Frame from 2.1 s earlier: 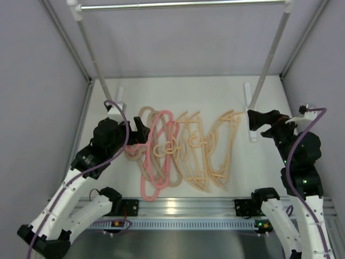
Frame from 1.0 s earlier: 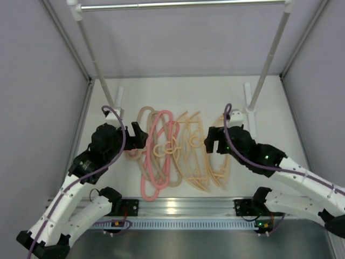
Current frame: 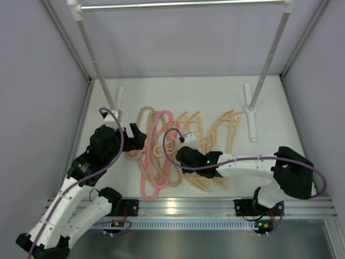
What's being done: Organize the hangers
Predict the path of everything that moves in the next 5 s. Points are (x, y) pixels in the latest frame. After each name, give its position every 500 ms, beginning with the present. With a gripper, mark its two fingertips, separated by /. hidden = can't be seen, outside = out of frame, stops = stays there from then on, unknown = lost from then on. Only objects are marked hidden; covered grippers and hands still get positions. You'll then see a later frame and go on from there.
beige plastic hanger: (192, 151) (193, 150) (194, 149) (197, 133) (203, 100) (208, 67) (212, 51) (211, 47) (212, 46) (213, 48) (212, 51)
robot's right gripper: (183, 165)/(190, 163) (183, 168)/(186, 166) (186, 164)/(187, 164) (190, 145)/(191, 145) (199, 122)/(200, 122) (203, 71)/(203, 71) (209, 46)/(209, 46) (208, 43)/(208, 43) (209, 43)/(208, 43) (209, 45)/(209, 49) (222, 48)/(225, 55)

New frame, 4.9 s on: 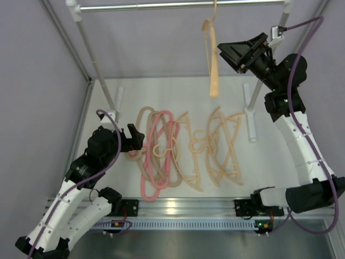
beige plastic hanger: (212, 51) (211, 50) (210, 53) (208, 51) (208, 53) (207, 51) (205, 53) (206, 51) (204, 51) (204, 48) (203, 48)
beige plastic hanger: (220, 145) (220, 145) (220, 145) (220, 145) (220, 145) (221, 145) (226, 147) (224, 137) (239, 108) (239, 80) (238, 57)
robot's right gripper: (219, 45)/(221, 52) (239, 97)/(248, 101) (223, 151)/(231, 153) (218, 161)/(226, 162) (214, 160)/(223, 160) (212, 163)/(221, 163) (215, 162)/(216, 162) (215, 148)/(216, 148) (228, 119)/(228, 119) (231, 87)/(232, 87) (234, 59)/(234, 60)

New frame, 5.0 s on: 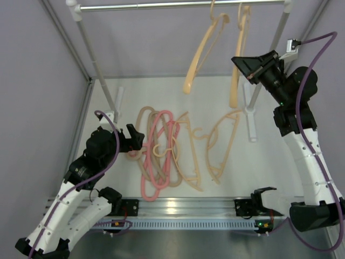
beige plastic hanger: (203, 48) (202, 46) (202, 46) (204, 47) (207, 48) (211, 48) (215, 47) (218, 45) (218, 42) (220, 39) (218, 43)
beige plastic hanger: (238, 56) (232, 48) (227, 44) (226, 45) (230, 46) (234, 47) (234, 47) (232, 45) (229, 43) (232, 40) (231, 43)
robot's right gripper: (233, 58)/(233, 58) (230, 39)/(230, 39) (223, 41)/(223, 41) (219, 43)/(219, 43) (219, 43)/(220, 45) (240, 48)/(246, 52) (243, 110)/(249, 114) (213, 151)/(219, 153) (206, 157)/(213, 158) (203, 157)/(207, 157) (205, 158)/(206, 158)

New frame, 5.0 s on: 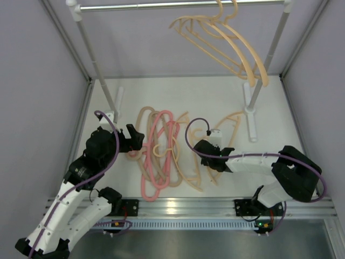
beige plastic hanger: (217, 43) (219, 44) (218, 46) (215, 48) (216, 48) (215, 50) (212, 51) (212, 50) (212, 49) (210, 50) (208, 50)
beige plastic hanger: (230, 43) (233, 44) (234, 46) (233, 47) (232, 48) (229, 50) (225, 51) (224, 50) (223, 50) (220, 50) (219, 50)
beige plastic hanger: (217, 144) (211, 143) (201, 139) (199, 118) (206, 79) (206, 53) (203, 50) (203, 51) (203, 51) (198, 52) (195, 53)
robot's right gripper: (205, 158)/(206, 158) (202, 149)/(203, 149) (200, 141)/(200, 141) (197, 119)/(197, 119) (205, 79)/(205, 79) (208, 49)/(209, 49) (205, 44)/(205, 45) (207, 44)/(208, 44) (204, 47)/(205, 47) (207, 43)/(209, 49) (219, 74)/(223, 78)

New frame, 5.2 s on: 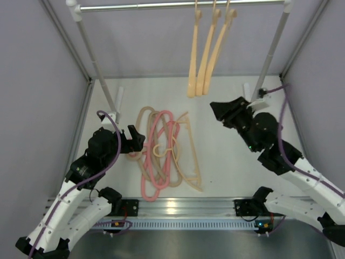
beige plastic hanger: (208, 51) (207, 50) (204, 48) (201, 45) stops
beige plastic hanger: (218, 50) (218, 50) (217, 48) (216, 47) (217, 45) stops
beige plastic hanger: (194, 53) (189, 51) (183, 46) (184, 45) (187, 45) stops
beige plastic hanger: (183, 152) (183, 152) (183, 152) (183, 152) (185, 150) (196, 149) (187, 153) (181, 154) (180, 153) (182, 149) (198, 139)
robot's right gripper: (211, 103)/(216, 105) (184, 153)/(190, 153) (176, 170)/(182, 168) (178, 171)/(180, 170) (179, 167)/(180, 167) (196, 155)/(196, 155) (184, 173)/(184, 172) (175, 172)/(176, 172) (173, 173)/(175, 172) (176, 173)/(177, 173) (190, 155)/(191, 155)

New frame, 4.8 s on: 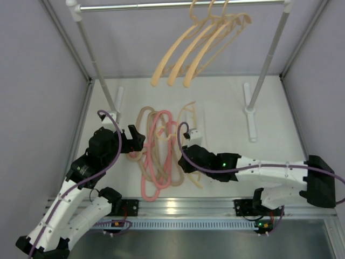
beige plastic hanger: (184, 142) (223, 129) (253, 96) (261, 49) (256, 45) (246, 67) (238, 60) (234, 54) (228, 56) (214, 55) (215, 48)
robot's right gripper: (180, 161)/(181, 161) (211, 147)/(212, 147) (236, 109)/(237, 109) (238, 62)/(239, 62) (233, 52)/(233, 53) (222, 81)/(222, 82) (208, 71)/(208, 72) (208, 63)/(208, 63) (202, 72)/(202, 72) (200, 67)/(199, 68) (209, 52)/(209, 53)

